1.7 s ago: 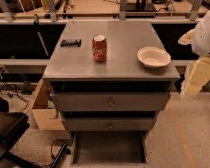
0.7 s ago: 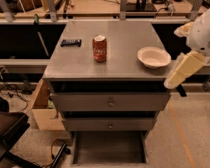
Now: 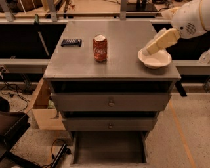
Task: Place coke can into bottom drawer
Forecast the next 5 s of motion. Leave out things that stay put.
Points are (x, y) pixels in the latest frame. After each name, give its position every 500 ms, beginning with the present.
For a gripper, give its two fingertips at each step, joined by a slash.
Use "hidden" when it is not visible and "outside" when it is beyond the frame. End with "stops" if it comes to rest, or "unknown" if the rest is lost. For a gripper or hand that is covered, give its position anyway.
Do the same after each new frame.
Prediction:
robot gripper with cream fingers: (144, 52)/(162, 14) (142, 51)/(161, 14) (135, 52)/(154, 18) (125, 55)/(144, 23) (115, 58)/(135, 29) (110, 57)/(127, 31) (103, 56)/(120, 31) (97, 55)/(114, 31) (91, 53)/(105, 33) (88, 49)/(97, 36) (88, 48)/(95, 36)

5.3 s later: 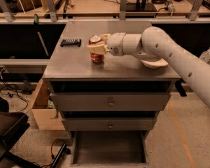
red coke can: (96, 49) (95, 49) (91, 55) (117, 75) (143, 96) (159, 112) (154, 117) (143, 137) (133, 152) (128, 153) (127, 153)
robot gripper with cream fingers: (88, 48)/(94, 37) (85, 49)/(92, 35) (79, 57)/(86, 38) (105, 78)/(112, 60) (132, 98)/(138, 81) (148, 114)/(155, 97) (144, 119)/(151, 102) (135, 137)/(141, 123) (126, 153)/(132, 139) (122, 154)/(127, 141) (120, 154)/(126, 141)

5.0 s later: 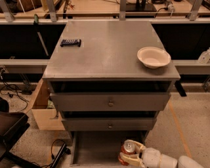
red coke can: (127, 153) (119, 148) (111, 143) (111, 145) (110, 152) (108, 153) (107, 154) (105, 151) (103, 149) (102, 150) (99, 150)
robot gripper with cream fingers: (120, 154)/(126, 141) (113, 149)/(118, 137) (106, 143)/(111, 133) (105, 146)/(110, 135) (105, 153)/(110, 142) (103, 155)/(107, 144) (102, 156)/(105, 144) (100, 153)/(103, 142) (98, 152)/(102, 140) (97, 152)/(100, 141) (94, 152)/(98, 141)

